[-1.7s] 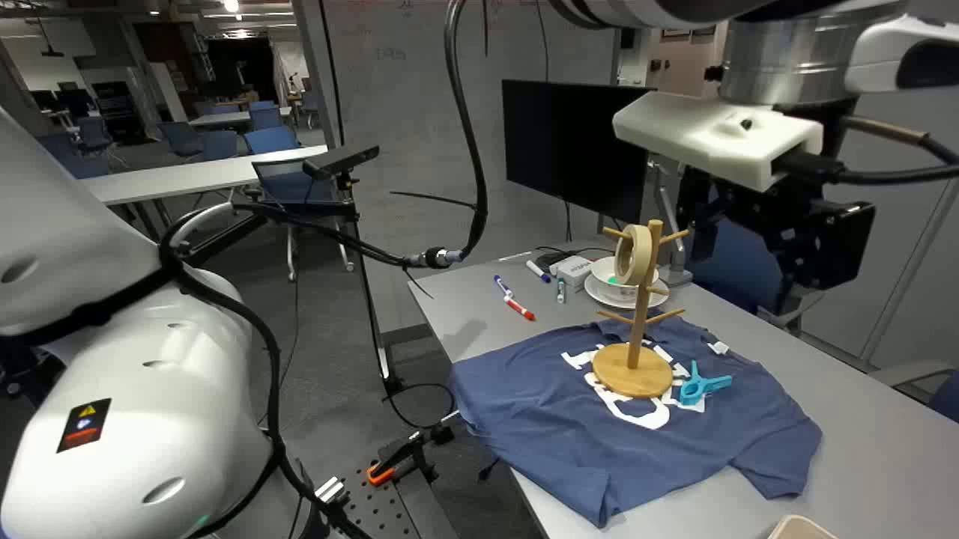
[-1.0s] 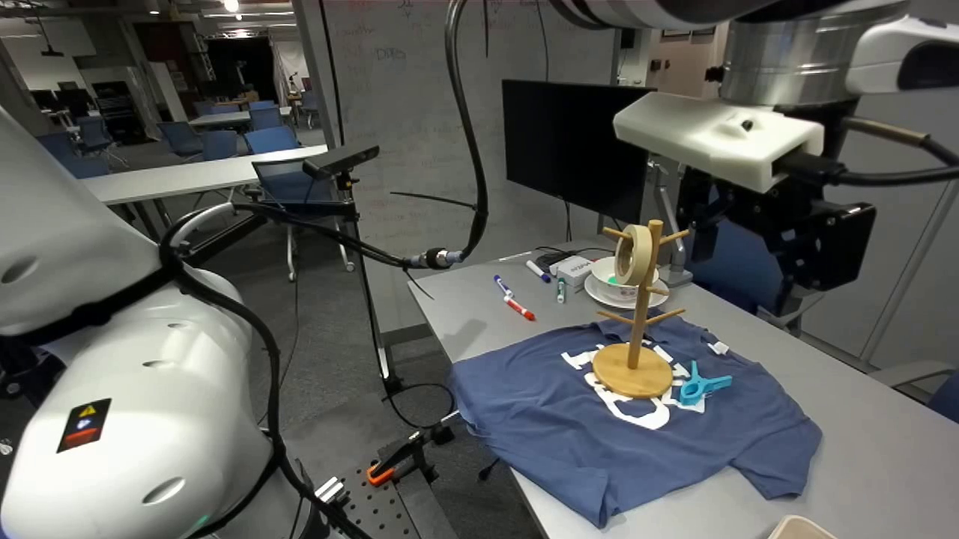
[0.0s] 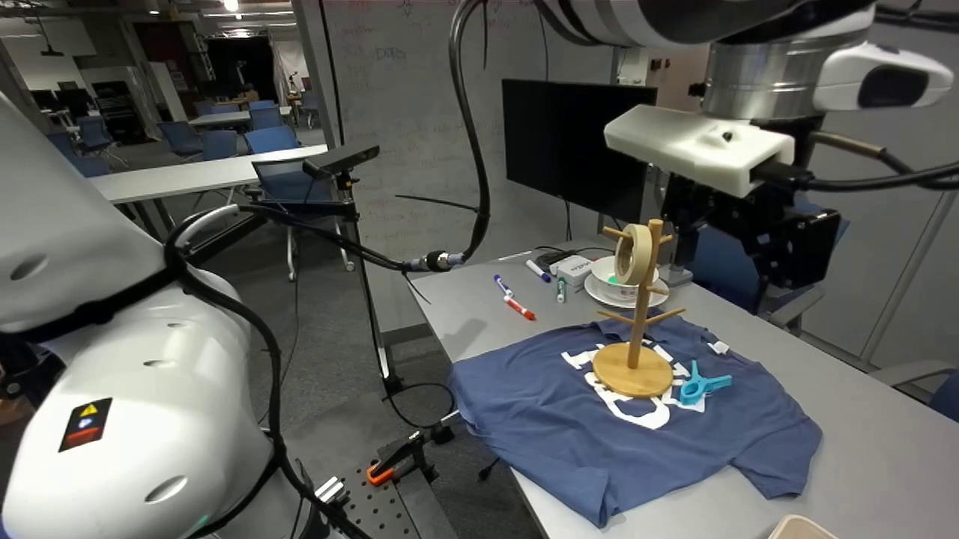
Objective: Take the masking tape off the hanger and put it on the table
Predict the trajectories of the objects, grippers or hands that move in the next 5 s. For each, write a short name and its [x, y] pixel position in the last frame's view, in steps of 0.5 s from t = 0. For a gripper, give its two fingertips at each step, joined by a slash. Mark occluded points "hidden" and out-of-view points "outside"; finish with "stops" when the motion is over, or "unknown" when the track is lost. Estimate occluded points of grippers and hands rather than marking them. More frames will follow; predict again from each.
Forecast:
gripper: [762, 311]/[690, 267] [749, 314]/[681, 272] [719, 314]/[657, 276] [670, 297]/[615, 267] [630, 276]/[579, 249] [631, 279]/[579, 254] [605, 280]/[559, 264] [597, 273]/[558, 256] [607, 274]/[569, 256] [610, 275]/[572, 258] [618, 277]/[582, 261]

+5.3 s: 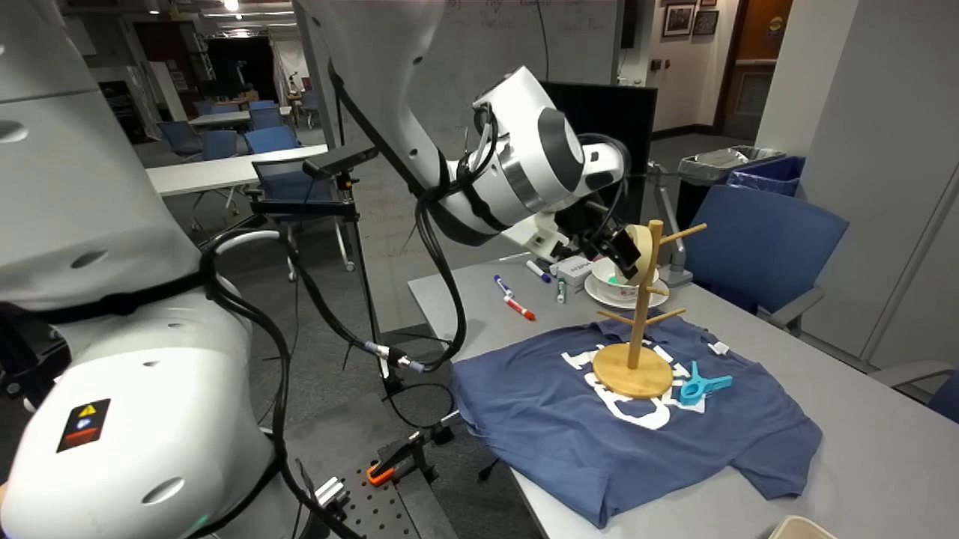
beige masking tape roll: [634, 255] [634, 255] [634, 255] [634, 255] [634, 255] [640, 257] [642, 257] [632, 253] [623, 244] [610, 261] [597, 282]
gripper: [630, 273]/[594, 257] [642, 267]/[605, 253] [646, 277]/[609, 263] [653, 280]/[616, 265] [662, 278]/[626, 264] [661, 278]/[645, 272] [661, 272]/[651, 268] [645, 269]/[636, 265] [640, 259]/[631, 255] [627, 258]/[618, 253] [617, 288]/[607, 283]

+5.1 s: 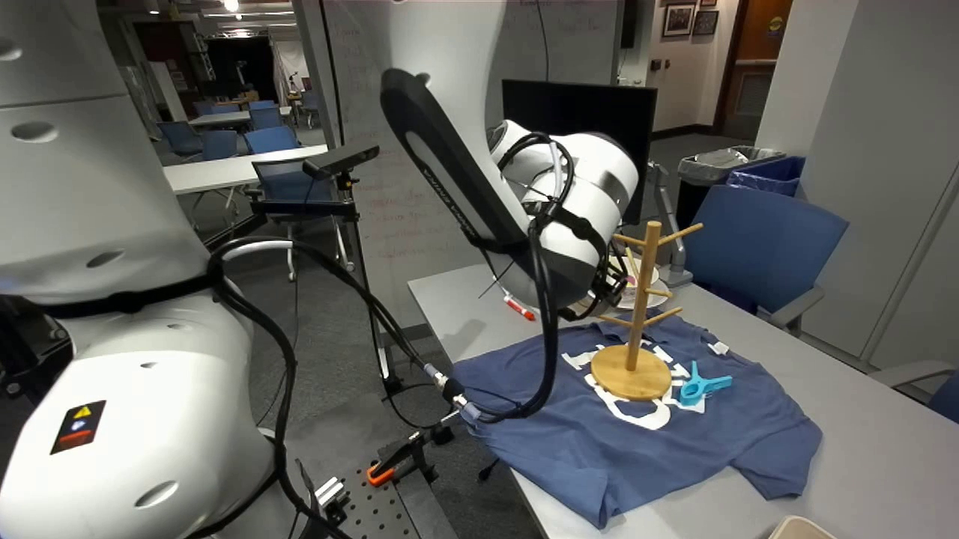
beige masking tape roll: [593, 287] [560, 358] [573, 386] [594, 376] [591, 382] [572, 396] [571, 414] stops
gripper: [613, 301]/[604, 295] [588, 378]/[579, 371] [589, 414]/[581, 407] [626, 385]/[616, 380] [615, 396]/[606, 390] [588, 414]/[581, 406] [588, 421]/[573, 406] [600, 417]/[569, 387] [607, 375]/[574, 347] [614, 322]/[575, 299] [613, 274]/[569, 253]

